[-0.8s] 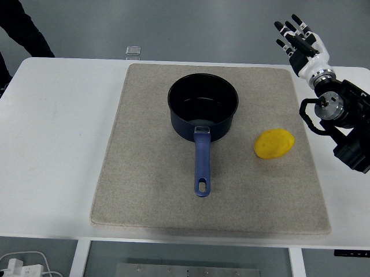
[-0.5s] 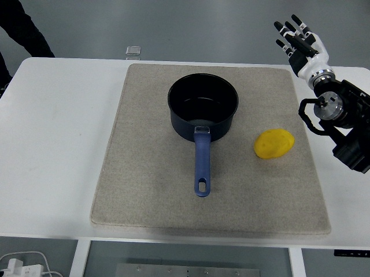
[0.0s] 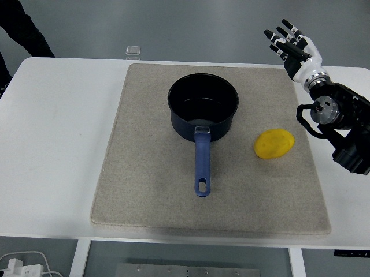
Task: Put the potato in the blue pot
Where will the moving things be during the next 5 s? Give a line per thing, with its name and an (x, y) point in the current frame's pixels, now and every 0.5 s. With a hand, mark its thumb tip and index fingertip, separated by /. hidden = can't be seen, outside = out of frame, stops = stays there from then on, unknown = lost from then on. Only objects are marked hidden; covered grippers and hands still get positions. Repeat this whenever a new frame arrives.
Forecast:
yellow potato: (274, 144) (274, 144) (274, 144) (274, 144) (274, 144) (274, 144) (274, 144) (274, 144) (274, 144) (274, 142) (275, 130)
five-fingered robot hand: (266, 32)/(283, 21) (247, 57)/(258, 35) (280, 86)/(278, 55) (289, 111)/(281, 73) (286, 127)/(275, 85) (270, 139)/(260, 96) (268, 154)/(255, 112) (274, 156)/(262, 116) (275, 159)/(263, 121) (275, 154)/(265, 123) (276, 140)/(268, 114)

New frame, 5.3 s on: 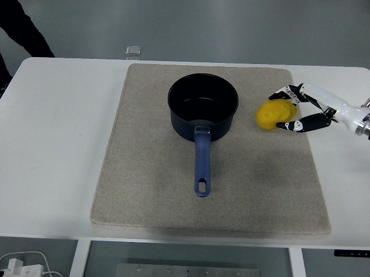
yellow potato: (276, 114) (262, 81) (223, 78) (199, 83) (184, 85) (187, 88) (191, 90) (201, 97) (206, 104) stops
five-fingered robot hand: (277, 125)/(269, 98) (263, 92)/(257, 63) (225, 88)/(215, 61) (202, 93)/(191, 66) (186, 95)/(175, 69) (189, 97)/(179, 72) (193, 99)/(184, 73) (196, 94)/(189, 59) (209, 62)/(214, 25) (235, 33)/(248, 9) (266, 16)/(280, 9)

